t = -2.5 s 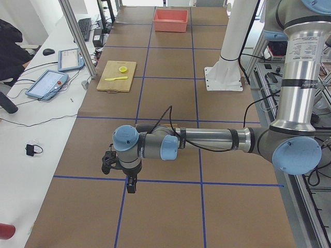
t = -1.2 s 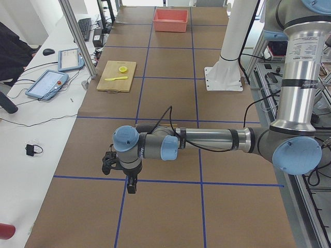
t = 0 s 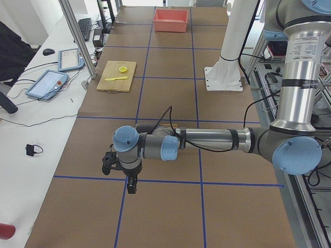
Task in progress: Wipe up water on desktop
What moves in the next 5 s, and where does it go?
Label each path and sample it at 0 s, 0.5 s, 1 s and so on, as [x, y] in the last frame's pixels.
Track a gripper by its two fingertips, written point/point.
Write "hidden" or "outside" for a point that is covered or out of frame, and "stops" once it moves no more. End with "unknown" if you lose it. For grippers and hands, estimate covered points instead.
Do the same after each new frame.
robot's left gripper: [134, 190]/[137, 171] [133, 188]/[136, 169] [132, 186]/[135, 167] [131, 185]/[135, 166] [131, 186]/[135, 167] [128, 174]/[131, 156] [133, 148]/[133, 132] [144, 137]/[143, 123] [147, 134]/[146, 121] [147, 130]/[147, 127] [148, 127]/[148, 127]

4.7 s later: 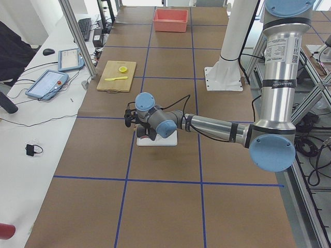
dark grey cloth: [147, 131] [143, 125] [139, 120] [141, 107] [144, 93] [147, 79] [152, 70] [158, 63] [160, 59] stops
robot's left gripper: [148, 129]/[148, 129] [147, 126]/[147, 125] [140, 118]/[140, 117] [132, 93]/[131, 92] [136, 81]/[136, 81] [143, 71]/[143, 71] [152, 61]/[151, 60] [159, 52]/[158, 52] stops
robot's right gripper: [164, 5]/[164, 2] [163, 5]/[163, 2] [161, 5]/[160, 2] [156, 7]/[153, 5] [148, 15]/[143, 13] [151, 34]/[145, 32] [161, 52]/[155, 50] [165, 53]/[157, 51] [167, 53]/[159, 51] [171, 55]/[163, 53] [171, 56]/[164, 54]

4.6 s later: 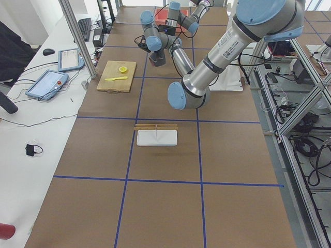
robot's left gripper: [156, 51]/[156, 51] [156, 51]/[156, 51] [156, 52]/[156, 51] [157, 52]/[157, 51] [158, 51]/[157, 51] [158, 52]/[157, 52] [158, 52]/[157, 52] [157, 57]/[149, 52] [148, 63]/[138, 54] [141, 77]/[134, 65] [140, 92]/[136, 80]
robot's right gripper: [171, 55]/[163, 53] [171, 56]/[164, 54] [169, 56]/[165, 56] [169, 56]/[164, 55] [169, 56]/[164, 55] [166, 56]/[166, 56] [166, 56]/[166, 56] [164, 53]/[164, 53] [156, 44]/[156, 43] [153, 29]/[153, 29] [154, 24]/[154, 24]

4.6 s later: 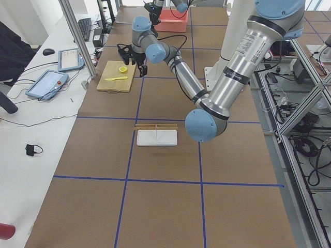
dark grey cloth: hidden hidden hidden [162, 43] [171, 49] [177, 52] [172, 50] [164, 46] [156, 43] [157, 44] [159, 45]
robot's left gripper: [141, 79]/[134, 68] [140, 93]/[136, 81] [140, 99]/[137, 87] [139, 102]/[136, 90] [137, 105]/[134, 93] [136, 104]/[134, 93] [136, 104]/[134, 92] [136, 103]/[134, 92] [136, 103]/[134, 92] [137, 106]/[135, 95] [137, 126]/[139, 114]
robot's right gripper: [153, 28]/[153, 28] [154, 24]/[154, 24] [158, 32]/[158, 32] [167, 42]/[167, 42] [178, 48]/[178, 48] [183, 50]/[183, 50] [172, 47]/[172, 47] [161, 44]/[161, 44] [154, 40]/[154, 40] [156, 41]/[156, 41] [164, 42]/[164, 42]

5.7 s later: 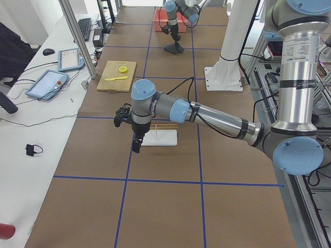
dark grey cloth: [174, 49] [172, 52] [169, 54] [157, 48] [146, 39] [136, 17] [149, 13] [162, 8] [171, 6] [172, 12] [173, 17]
robot's left gripper: [137, 157]/[142, 141] [136, 160]/[142, 144] [135, 160]/[141, 144] [136, 160]/[141, 144] [136, 160]/[141, 144] [136, 160]/[141, 144] [136, 159]/[141, 143] [137, 161]/[142, 145] [138, 162]/[143, 146] [138, 163]/[143, 147] [138, 168]/[143, 152]
robot's right gripper: [183, 46]/[183, 46] [179, 54]/[178, 54] [163, 54]/[163, 54] [152, 48]/[152, 47] [143, 34]/[143, 34] [139, 11]/[139, 11] outside outside [174, 0]/outside [174, 3]/outside [168, 1]/outside

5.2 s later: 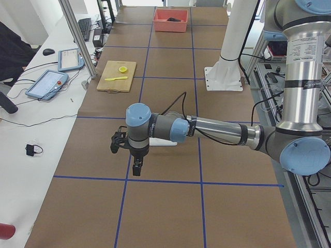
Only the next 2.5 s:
robot's left gripper: [138, 174]/[142, 157] [140, 183]/[144, 164] stops

